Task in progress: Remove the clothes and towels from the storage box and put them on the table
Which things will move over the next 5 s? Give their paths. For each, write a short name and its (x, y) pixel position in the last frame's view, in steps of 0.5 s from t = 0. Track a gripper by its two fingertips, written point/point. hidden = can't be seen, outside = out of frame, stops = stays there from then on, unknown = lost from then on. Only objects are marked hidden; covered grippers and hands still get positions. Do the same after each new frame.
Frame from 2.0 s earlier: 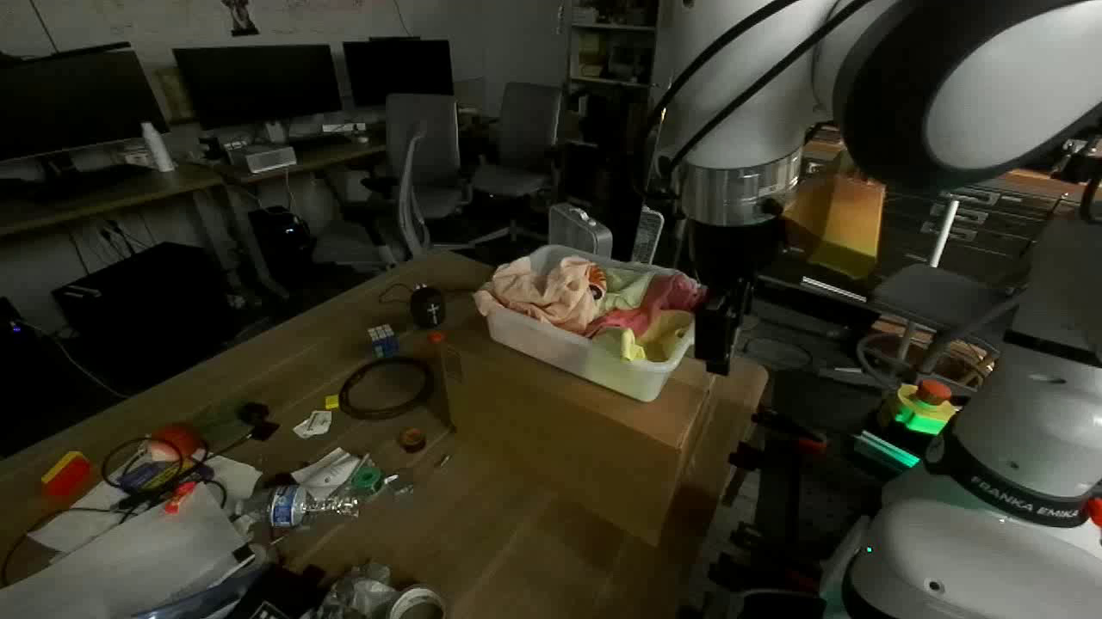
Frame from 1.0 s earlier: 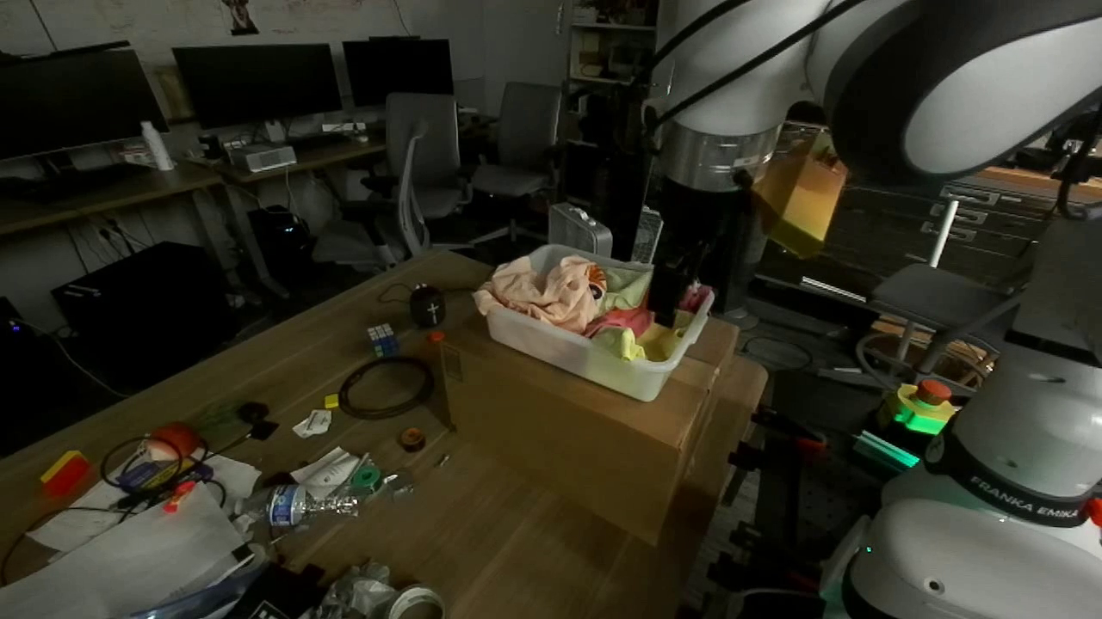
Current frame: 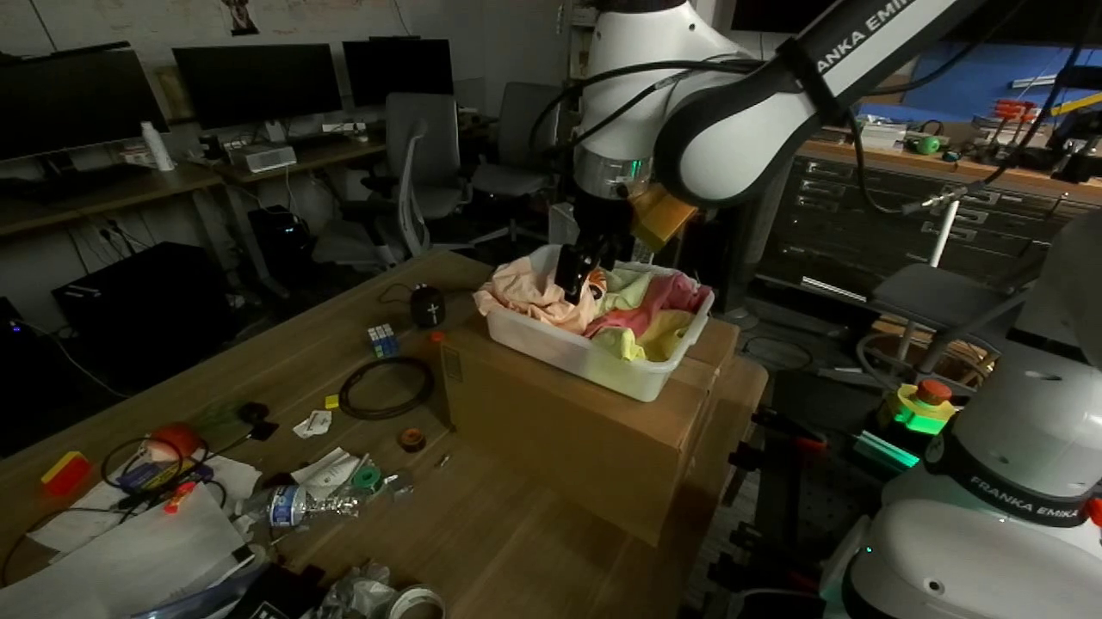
peach shirt: (542, 292) (542, 292) (542, 292) (542, 293) (542, 294) (546, 291) (555, 261) (603, 225) (644, 208) (628, 266) (561, 333)
gripper: (603, 267)/(571, 299) (605, 272)/(573, 303) (593, 277)/(561, 306) (586, 272)/(556, 298) (577, 285)/(566, 295) (575, 272)/(573, 273) (592, 200)/(589, 201) (637, 88)/(634, 87) (700, 4)/(696, 2) (648, 134)/(644, 135) (540, 246)/(536, 249)

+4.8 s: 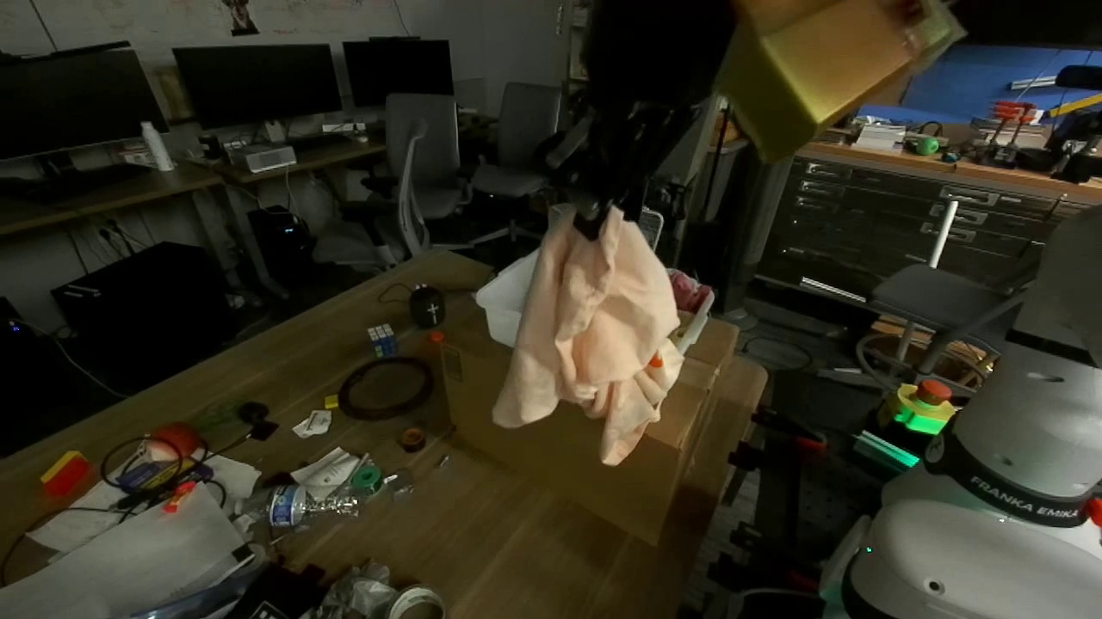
peach shirt: (592, 327) (513, 343) (430, 361) (282, 429) (335, 523) (389, 600) stops
gripper: (587, 221)/(583, 223) (451, 239)/(447, 243) (343, 191)/(337, 193) (291, 195)/(283, 195) (410, 241)/(344, 261) (565, 259)/(494, 301) (624, 293)/(570, 319) (642, 312)/(594, 333) (636, 309)/(588, 323) (638, 309)/(588, 319) (630, 307)/(583, 312)

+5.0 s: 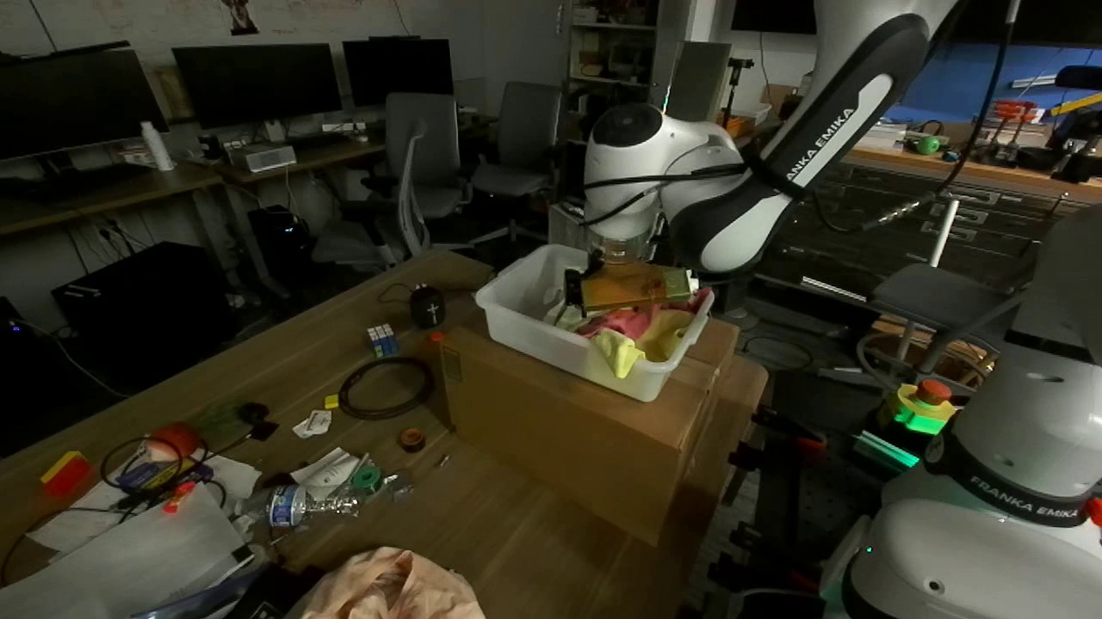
pale green towel: (598, 301) (598, 301) (598, 301) (606, 293) (631, 270) (656, 246) (635, 260) (543, 331) (382, 451) (310, 560) (319, 576)
gripper: (630, 307)/(583, 312) (617, 312)/(597, 313) (609, 313)/(607, 313) (606, 260)/(605, 260) (621, 164)/(619, 163) (668, 44)/(666, 43) outside (471, 120)/(469, 119) (308, 208)/(305, 207) (298, 270)/(267, 272) (493, 273)/(431, 306)

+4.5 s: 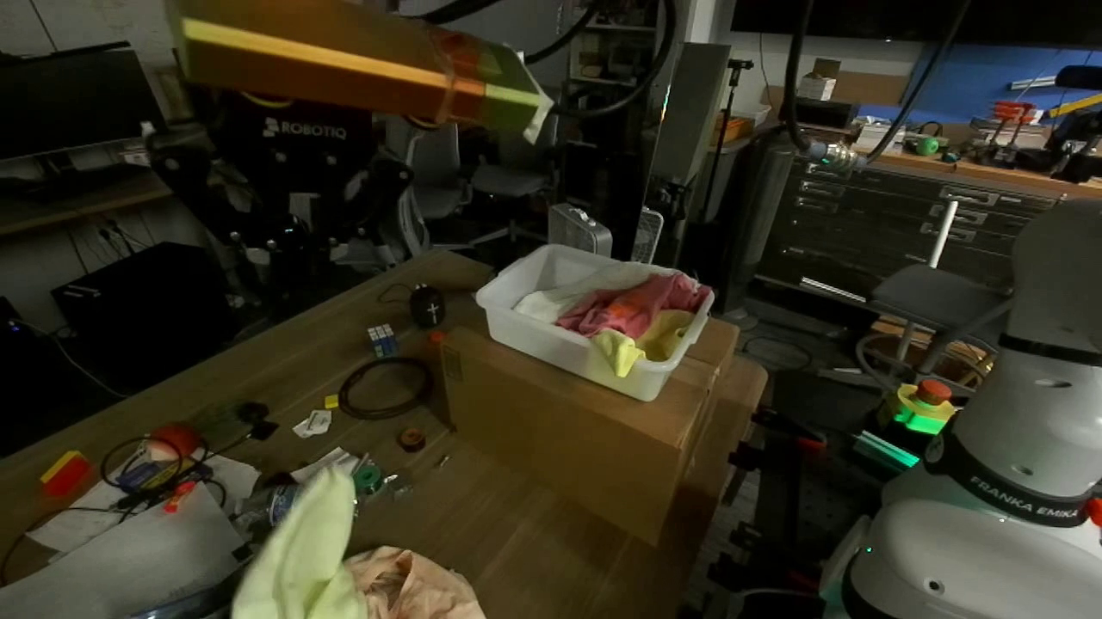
pale green towel: (305, 567) (320, 577) (336, 586) (348, 593) stops
gripper: (310, 274)/(275, 277) (500, 272)/(438, 306) (584, 284)/(529, 316) (629, 300)/(579, 319) (641, 307)/(592, 317) (632, 313)/(585, 320) (632, 316)/(586, 324) (631, 319)/(584, 327) (618, 324)/(595, 329) (609, 326)/(604, 327) (605, 296)/(600, 296)

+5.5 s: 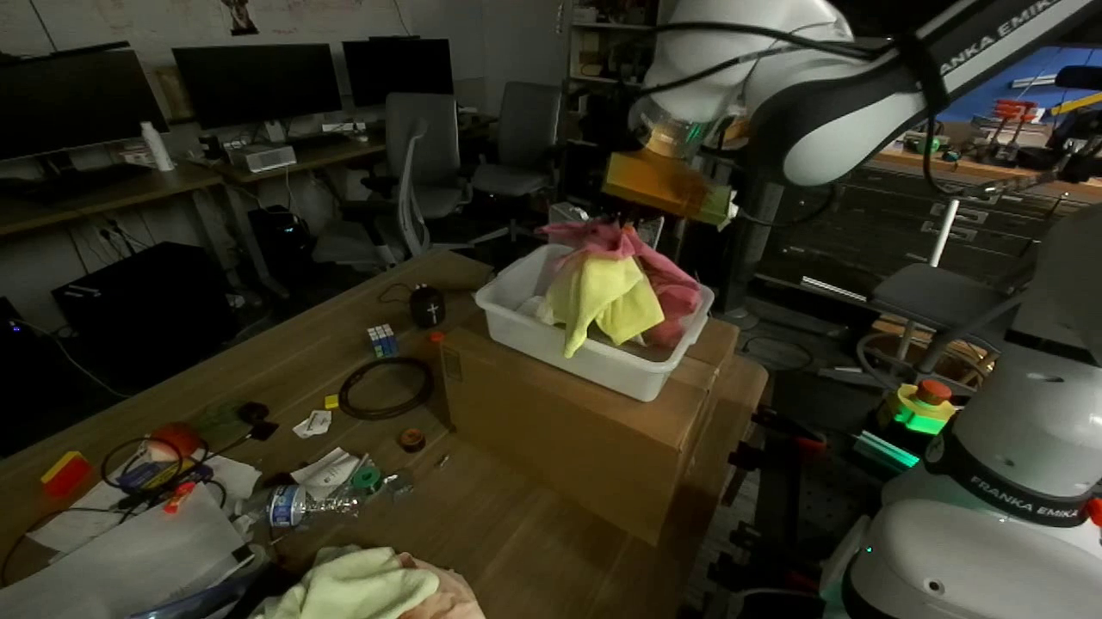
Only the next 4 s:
pink garment: (632, 272) (601, 282) (570, 292) (520, 314) (464, 416) (443, 559) (415, 598) stops
yellow towel: (601, 299) (582, 324) (562, 349) (532, 387) (533, 475) (567, 570) (525, 595) stops
white towel: (558, 297) (546, 319) (533, 341) (495, 398) (438, 523) (434, 605) hidden hidden hidden
gripper: (612, 230)/(606, 229) (603, 194)/(596, 191) (577, 226)/(570, 224) (509, 275)/(500, 274) (448, 319)/(439, 320) (483, 339)/(454, 359) (566, 301)/(522, 344) (674, 307)/(635, 352) (688, 299)/(639, 328)

